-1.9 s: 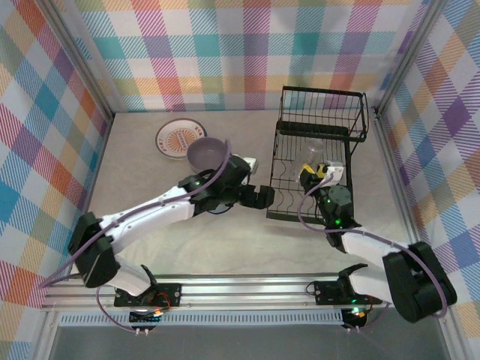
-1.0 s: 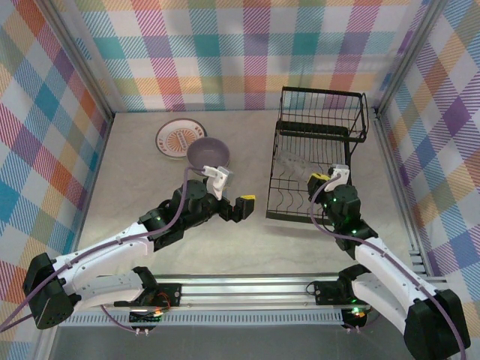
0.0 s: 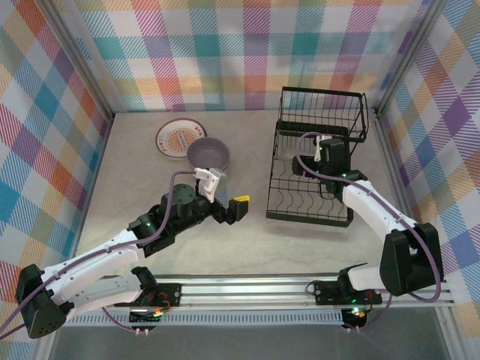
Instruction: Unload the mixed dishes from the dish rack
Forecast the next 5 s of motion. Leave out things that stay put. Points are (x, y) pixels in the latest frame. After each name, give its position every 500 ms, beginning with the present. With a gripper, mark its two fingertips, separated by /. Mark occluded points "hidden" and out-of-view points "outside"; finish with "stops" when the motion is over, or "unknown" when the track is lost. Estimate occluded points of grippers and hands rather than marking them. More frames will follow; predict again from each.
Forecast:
robot's left gripper: (225, 181)/(248, 196) (225, 182)/(247, 198) (224, 183)/(246, 199) (221, 184)/(243, 199) (217, 184)/(240, 200) (215, 186)/(238, 201) (215, 186)/(237, 201) (215, 187)/(237, 202) (218, 190)/(240, 205) (241, 202)/(258, 219) (266, 192)/(285, 209)
robot's right gripper: (297, 162)/(320, 163) (292, 166)/(313, 170) (275, 175)/(294, 178) (283, 178)/(308, 182) (282, 166)/(306, 176) (281, 167)/(303, 177) (280, 167)/(302, 175) (282, 168)/(301, 173) (286, 170)/(305, 175) (289, 169)/(305, 179) (295, 165)/(305, 178)

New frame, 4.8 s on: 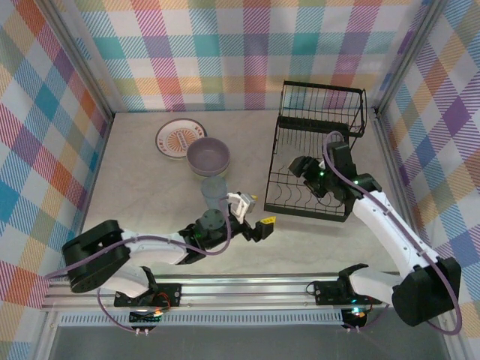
clear plastic cup: (293, 158) (293, 161) (293, 165) (292, 167) (290, 173) (290, 175) (292, 174) (297, 162) (296, 159) (283, 171) (275, 175)
robot's left gripper: (258, 199)/(275, 218) (258, 185)/(280, 199) (241, 182)/(265, 195) (221, 183)/(245, 195) (208, 185)/(233, 197) (206, 186)/(231, 199) (203, 186)/(228, 198) (202, 184)/(229, 197) (212, 161)/(240, 172) (243, 160)/(266, 166) (247, 169)/(266, 174)
robot's right gripper: (292, 168)/(304, 181) (301, 166)/(314, 179) (289, 168)/(307, 185) (287, 164)/(299, 187) (287, 161)/(296, 185) (291, 169)/(297, 190) (293, 169)/(301, 187) (293, 156)/(308, 168) (284, 169)/(302, 161) (274, 186)/(289, 170) (267, 192)/(280, 173)

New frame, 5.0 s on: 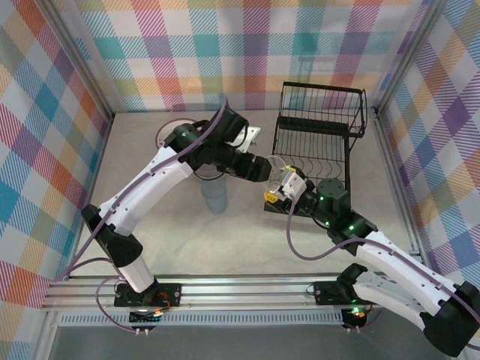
clear plastic cup: (275, 175) (268, 177) (265, 175) (236, 157) (217, 154) (213, 165) (209, 177) (212, 182) stops
robot's left gripper: (247, 169)/(266, 174) (252, 174)/(259, 176) (254, 175)/(255, 175) (228, 150)/(229, 150) (188, 157)/(189, 157) (190, 168)/(191, 168) (193, 173)/(194, 173) (200, 177)/(201, 177) (200, 179)/(207, 180) (189, 170)/(218, 172) (179, 170)/(208, 174)
robot's right gripper: (267, 192)/(280, 173) (263, 194)/(276, 174) (260, 197)/(278, 170) (266, 197)/(286, 172) (271, 197)/(293, 179) (271, 202)/(292, 188) (272, 201)/(294, 190) (277, 199)/(301, 193) (285, 197)/(310, 195) (304, 187)/(329, 193) (334, 178)/(356, 189)

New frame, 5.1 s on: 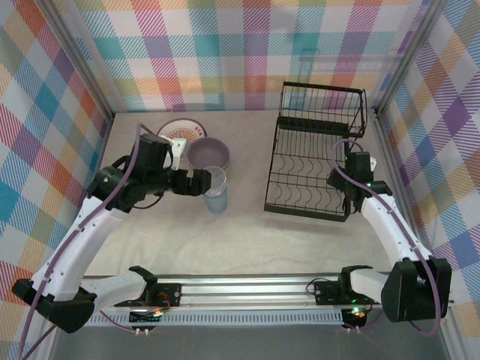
black wire dish rack: (314, 149) (314, 149) (313, 148) (308, 145) (297, 144) (283, 146) (274, 149) stops
robot's left gripper: (180, 175)/(208, 179) (185, 183)/(211, 189) (191, 184)/(214, 191) (190, 184)/(214, 191) (191, 184)/(214, 191) (191, 183)/(214, 190) (190, 181)/(214, 188) (184, 172)/(210, 174) (151, 166)/(179, 160) (138, 185)/(164, 178) (142, 184)/(167, 177)
robot's right gripper: (338, 177)/(359, 187) (343, 184)/(355, 189) (346, 185)/(349, 186) (342, 183)/(342, 183) (331, 177)/(331, 177) (318, 175)/(319, 175) (311, 176)/(312, 176) (307, 157)/(333, 157) (322, 159)/(349, 162) (327, 167)/(353, 172) (328, 171)/(353, 176)

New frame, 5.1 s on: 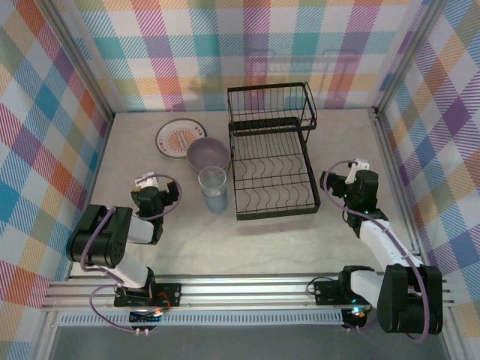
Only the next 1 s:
robot's left gripper: (143, 187)/(168, 181) (143, 184)/(168, 178) (153, 176)/(178, 174)

